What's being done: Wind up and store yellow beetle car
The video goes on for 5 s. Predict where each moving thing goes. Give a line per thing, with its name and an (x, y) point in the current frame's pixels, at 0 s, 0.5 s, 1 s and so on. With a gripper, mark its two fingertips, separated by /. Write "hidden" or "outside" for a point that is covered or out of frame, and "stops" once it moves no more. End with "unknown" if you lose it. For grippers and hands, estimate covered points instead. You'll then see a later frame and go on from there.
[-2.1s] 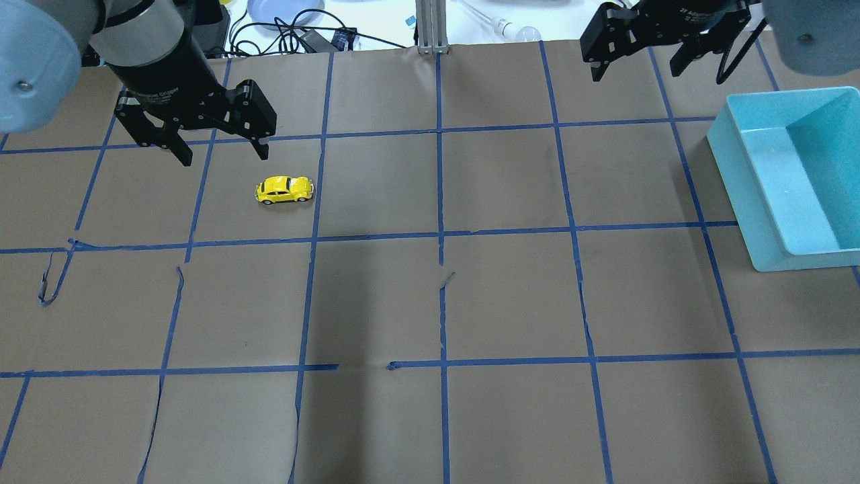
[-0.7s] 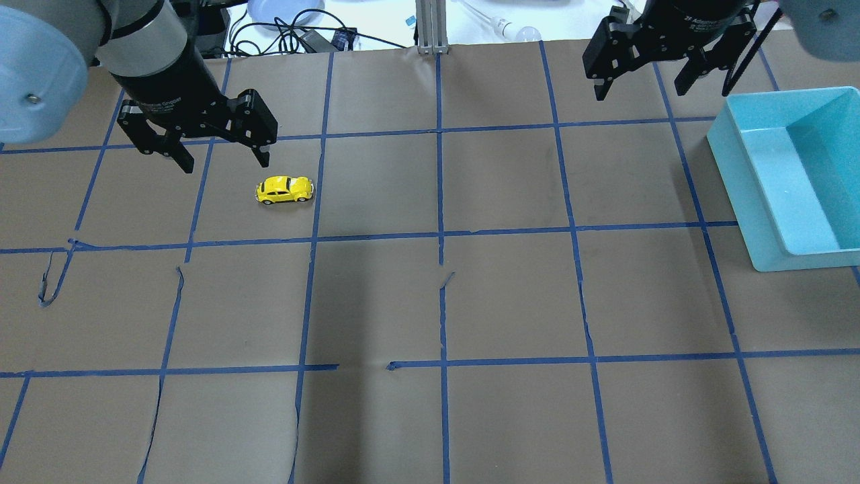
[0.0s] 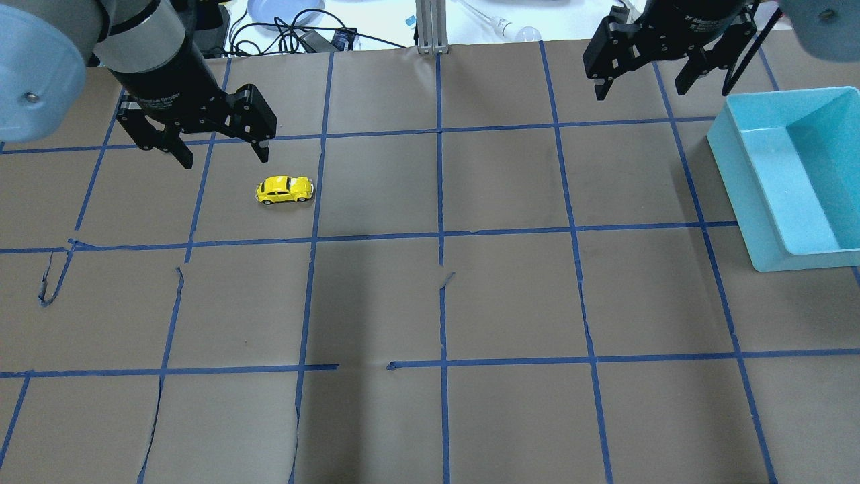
robot's left gripper: (194, 164)/(263, 156) (195, 164)/(264, 156) (192, 164)/(261, 155) (188, 162)/(247, 137) (233, 186)/(269, 146) (263, 190)/(282, 148) (270, 200)/(282, 161) (267, 208)/(277, 171) (272, 205)/(277, 168) (278, 199)/(282, 172) (287, 190)/(289, 172)

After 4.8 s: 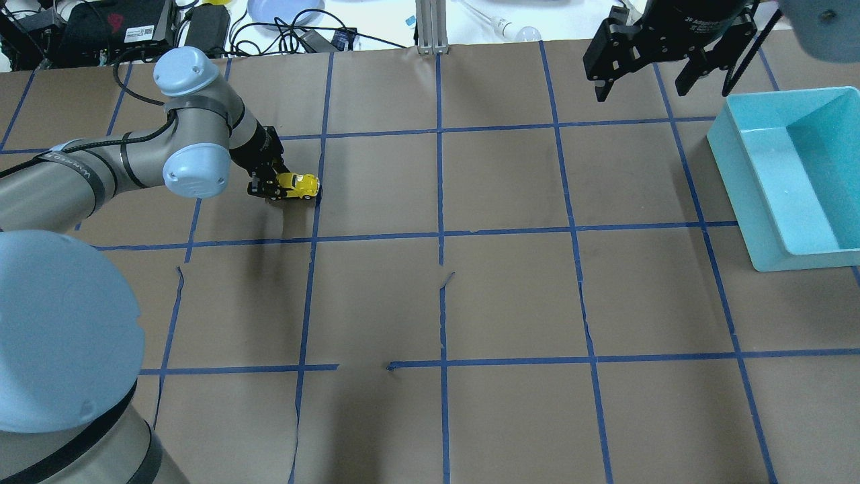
yellow beetle toy car: (292, 187) (318, 176) (334, 178) (324, 183) (299, 183) (272, 183) (243, 185) (259, 188) (346, 195) (482, 206) (619, 218)
robot's left gripper: (284, 194)/(286, 176) (310, 183)/(312, 164) (328, 187)/(329, 169) (319, 191)/(321, 172) (294, 188)/(296, 170) (264, 192)/(267, 174) (234, 195)/(237, 177) (227, 196)/(232, 169) (231, 181)/(242, 141) (187, 154)/(223, 119) (137, 131)/(192, 108)

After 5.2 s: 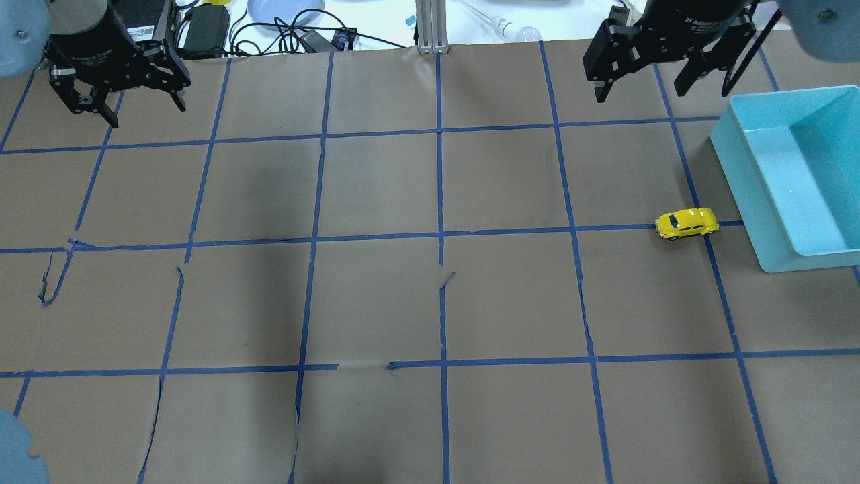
yellow beetle toy car: (687, 223) (687, 223) (687, 223) (687, 223) (687, 223) (687, 223) (687, 223) (688, 224) (690, 225) (723, 197) (768, 156)
robot's left gripper: (118, 125)/(180, 108) (163, 111)/(227, 100) (214, 116)/(279, 110) (212, 132)/(277, 127) (196, 160)/(260, 156) (192, 171)/(257, 164) (191, 174)/(257, 167) stops
robot's right gripper: (601, 96)/(674, 91) (595, 116)/(658, 95) (626, 162)/(658, 122) (712, 186)/(708, 143) (718, 192)/(705, 148) (700, 228)/(686, 184) (693, 235)/(676, 193) (700, 238)/(684, 197) (694, 240)/(683, 211) (701, 230)/(694, 209) (756, 172)/(748, 151)

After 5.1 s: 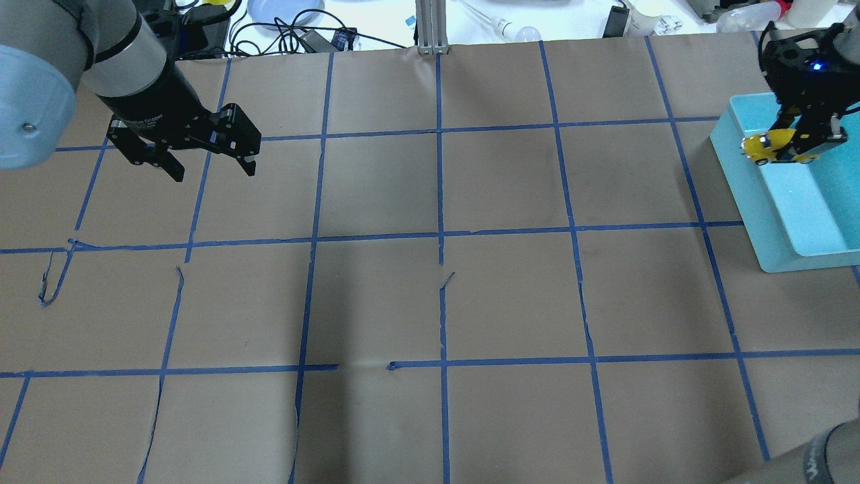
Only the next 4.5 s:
yellow beetle toy car: (778, 147) (815, 154) (817, 169) (805, 182) (800, 190) stops
robot's right gripper: (779, 159)/(772, 137) (839, 159)/(830, 138) (824, 177)/(816, 157) (807, 195)/(799, 175) (838, 186)/(821, 144) (783, 157)/(770, 111) (645, 142)/(663, 97) (550, 130)/(600, 100) (552, 116)/(615, 99) (564, 113)/(630, 104)

